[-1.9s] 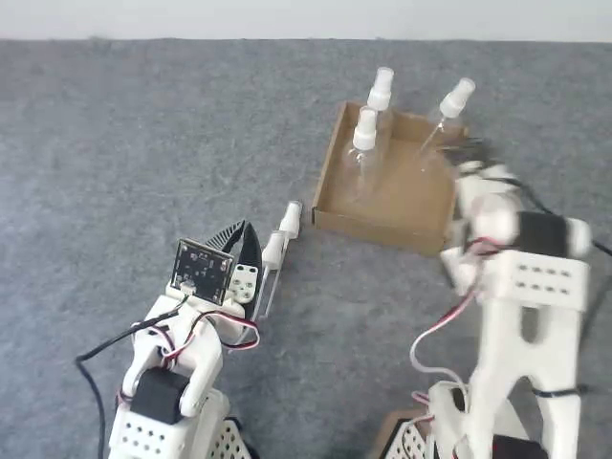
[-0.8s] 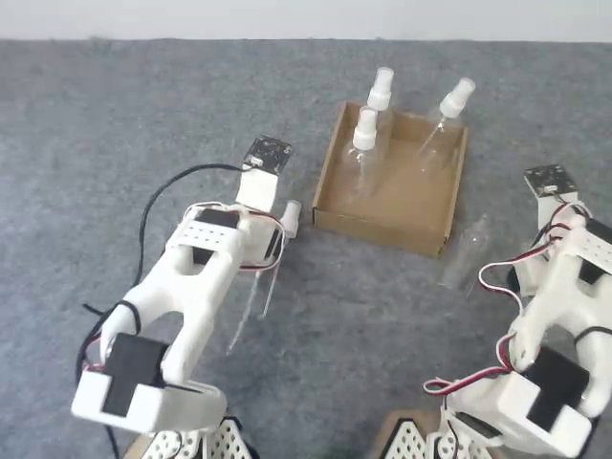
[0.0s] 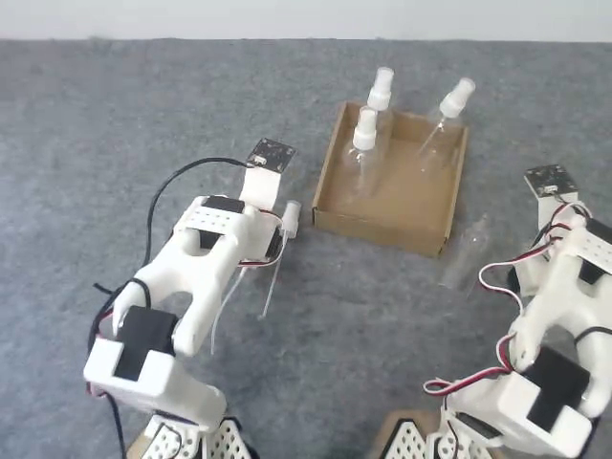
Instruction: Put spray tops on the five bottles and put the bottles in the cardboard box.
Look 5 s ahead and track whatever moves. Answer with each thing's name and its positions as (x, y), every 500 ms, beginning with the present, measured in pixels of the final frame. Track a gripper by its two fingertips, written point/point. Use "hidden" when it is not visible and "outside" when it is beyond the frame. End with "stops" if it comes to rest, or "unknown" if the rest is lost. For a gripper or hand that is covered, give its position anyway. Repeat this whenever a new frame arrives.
white spray top with tube: (247, 268) (228, 276) (222, 277) (222, 277) (222, 277) (210, 266) (174, 206) (138, 153) (157, 139) (199, 149) (213, 159)
clear plastic bottle: hidden hidden hidden hidden hidden (541, 196) (365, 212) (277, 261) (266, 268) stops
left gripper: (254, 247)/(268, 251) (237, 247)/(252, 251) (229, 248)/(244, 251) (229, 248)/(244, 251) (229, 248)/(244, 251) (216, 228)/(232, 231) (182, 142)/(204, 142) (117, 118)/(151, 113) (132, 94)/(163, 90) (180, 109)/(208, 105) (196, 124)/(222, 120)
right gripper: (514, 286)/(549, 287) (518, 283)/(553, 284) (532, 274)/(565, 276) (522, 285)/(555, 291) (518, 283)/(552, 287) (517, 218)/(557, 204) (350, 228)/(387, 201) (252, 281)/(281, 245) (240, 286)/(268, 247) (240, 286)/(268, 247) (245, 292)/(269, 247)

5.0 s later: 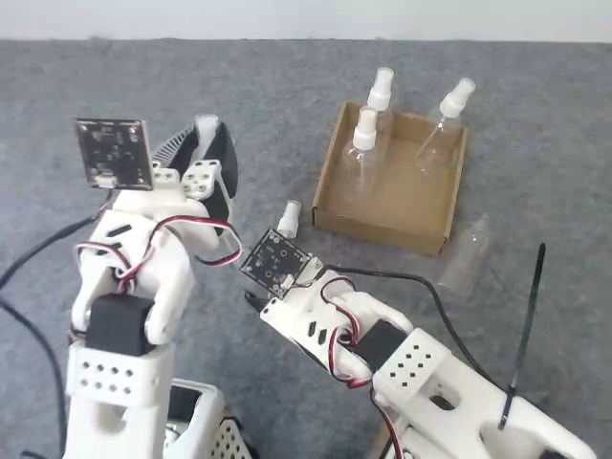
white spray top with tube: (213, 159) (226, 177) (250, 195) (252, 217) (252, 216) (252, 216) (252, 216) (250, 219) (250, 220) (254, 218) (256, 214)
clear plastic bottle: (267, 268) (265, 256) stops
left gripper: (196, 124)/(222, 120) (208, 143)/(233, 142) (234, 159)/(261, 164) (215, 154)/(243, 157) (205, 152)/(224, 155) (207, 168)/(227, 171) (220, 142)/(254, 148) (224, 166)/(238, 169) (224, 170)/(238, 171) (218, 179)/(232, 181) (212, 179)/(232, 181)
right gripper: (245, 292)/(269, 247) (240, 267)/(277, 234) (241, 265)/(278, 231) (242, 259)/(277, 229) (241, 255)/(277, 229) (241, 256)/(277, 229) (241, 259)/(277, 229) (243, 262)/(278, 229) (243, 261)/(278, 229) (241, 256)/(279, 227) (241, 254)/(278, 227)

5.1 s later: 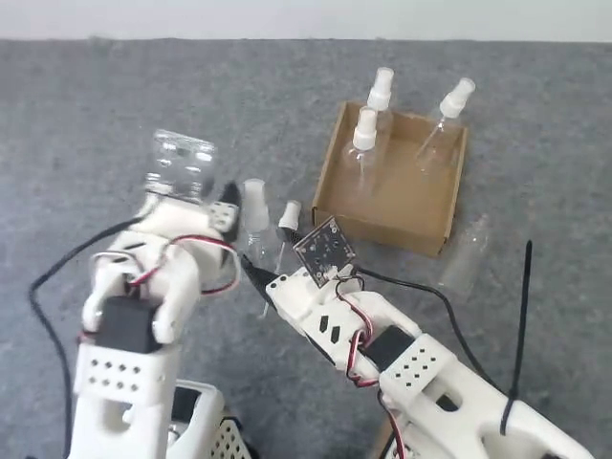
white spray top with tube: (256, 213) (291, 182) (272, 117) (280, 158) (327, 168) (439, 129) (432, 139) (440, 145) (442, 148) stops
clear plastic bottle: (264, 254) (298, 228) (284, 166) (287, 195) (326, 194) (427, 160) (421, 168) (427, 176) stops
left gripper: (211, 178)/(232, 181) (191, 205)/(212, 203) (255, 228)/(297, 247) (255, 222)/(301, 253) (253, 222)/(303, 244) (215, 208)/(222, 209) stops
right gripper: (241, 253)/(278, 228) (276, 224)/(318, 204) (255, 170)/(301, 148) (259, 196)/(304, 172) (301, 188)/(343, 170) (407, 148)/(447, 145) (401, 152)/(442, 153) (409, 155)/(447, 160) (411, 158)/(448, 164) (408, 161)/(445, 165) (407, 163)/(448, 166)

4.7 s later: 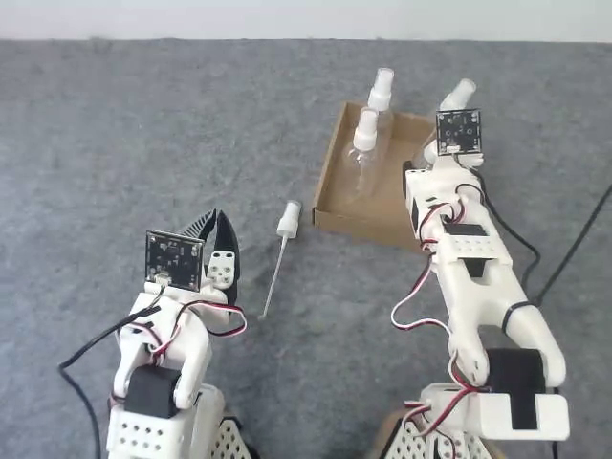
clear plastic bottle: hidden hidden hidden hidden hidden (466, 255) (466, 255) (482, 245) (506, 228) (505, 231) (521, 238)
right gripper: (405, 163)/(444, 165) (408, 163)/(451, 166) (407, 162)/(456, 166) (406, 155)/(458, 156) (415, 166)/(467, 164) (434, 211)/(483, 210) (448, 255)/(493, 259) (469, 264)/(510, 272) (498, 266)/(535, 277) (494, 267)/(532, 266) (500, 277)/(535, 272)

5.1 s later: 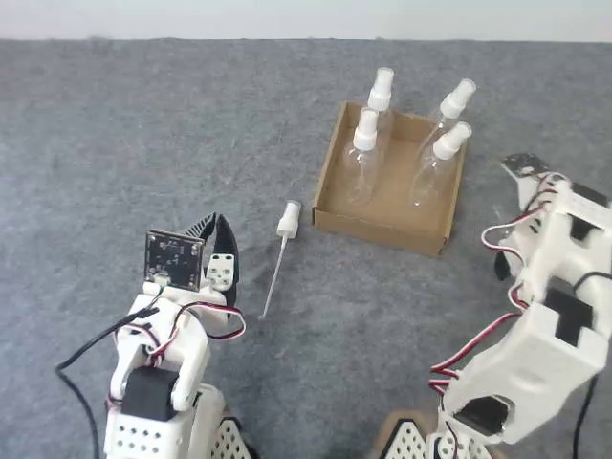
white spray top with tube: (284, 239) (284, 239) (284, 239) (276, 234) (268, 229) hidden hidden hidden hidden hidden hidden
clear plastic bottle: (524, 239) hidden hidden hidden hidden hidden hidden hidden hidden hidden (548, 266)
left gripper: (214, 212)/(221, 213) (229, 201)/(248, 204) (269, 216)/(292, 223) (271, 215)/(289, 221) (273, 214)/(286, 219) (216, 251)/(230, 255) (207, 280)/(222, 284) (203, 292)/(218, 296) (203, 292)/(218, 296) (203, 292)/(218, 296) (197, 270)/(213, 274)
right gripper: (501, 279)/(535, 273) (509, 319)/(543, 317) (495, 342)/(531, 339) (496, 342)/(531, 339) (496, 342)/(531, 339) (501, 342)/(534, 339) (497, 303)/(530, 296) (491, 293)/(526, 285) (505, 289)/(541, 286) (545, 276)/(583, 282) (523, 257)/(564, 260)

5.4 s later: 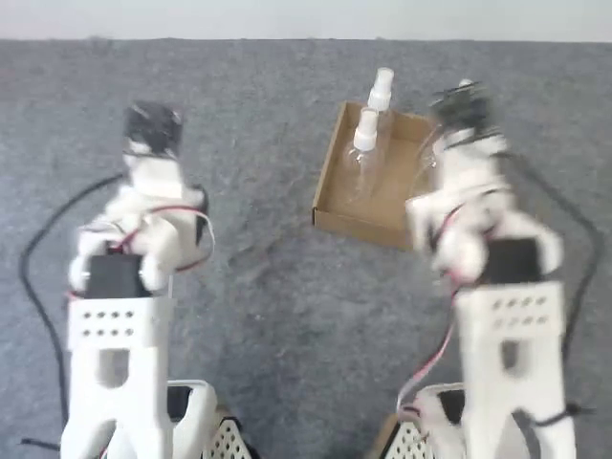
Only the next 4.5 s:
white spray top with tube: (174, 225) (182, 189) (198, 160) (228, 143) (245, 154) (245, 190) (252, 225) (265, 250) (266, 252) (278, 249)
clear plastic bottle: (451, 239) (353, 252) (289, 263) (274, 271) (269, 272) (272, 270) (274, 272) (276, 277) (277, 278) (290, 277)
left gripper: (178, 186)/(199, 186) (175, 137)/(201, 137) (185, 101)/(213, 101) (213, 82)/(240, 82) (231, 100)/(256, 101) (225, 140)/(258, 144) (220, 155)/(250, 160) (237, 172)/(254, 176) (224, 175)/(241, 177) (175, 201)/(184, 200)
right gripper: (425, 239)/(471, 231) (326, 255)/(369, 233) (260, 266)/(299, 235) (244, 270)/(275, 238) (240, 269)/(269, 237) (243, 268)/(271, 235) (246, 271)/(274, 237) (249, 277)/(276, 241) (250, 278)/(278, 245) (263, 274)/(292, 243)

